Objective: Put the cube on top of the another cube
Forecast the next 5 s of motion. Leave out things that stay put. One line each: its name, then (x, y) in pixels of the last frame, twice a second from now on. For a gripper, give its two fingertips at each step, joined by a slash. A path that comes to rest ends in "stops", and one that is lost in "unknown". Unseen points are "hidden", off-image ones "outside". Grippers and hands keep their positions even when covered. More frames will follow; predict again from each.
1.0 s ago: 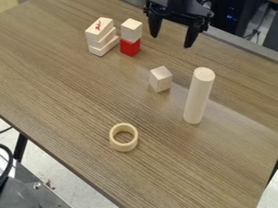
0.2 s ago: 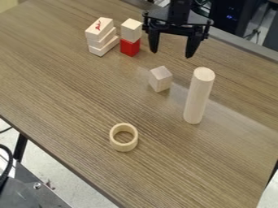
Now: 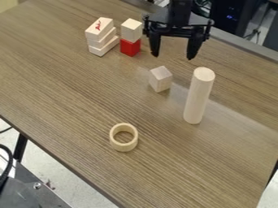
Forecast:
plain wooden cube: (161, 79) (161, 79) (161, 79) (162, 79) (162, 79) (160, 73) (156, 37) (152, 24) (149, 11) (145, 6) (139, 7)
black robot gripper: (156, 56)/(190, 59) (151, 66)/(184, 65) (148, 73)/(181, 70) (150, 78)/(179, 74) (152, 83)/(178, 78) (149, 75)/(172, 72) (143, 39)/(168, 38) (140, 25)/(164, 25) (138, 11)/(161, 12) (133, 5)/(155, 7) (127, 4)/(147, 8)

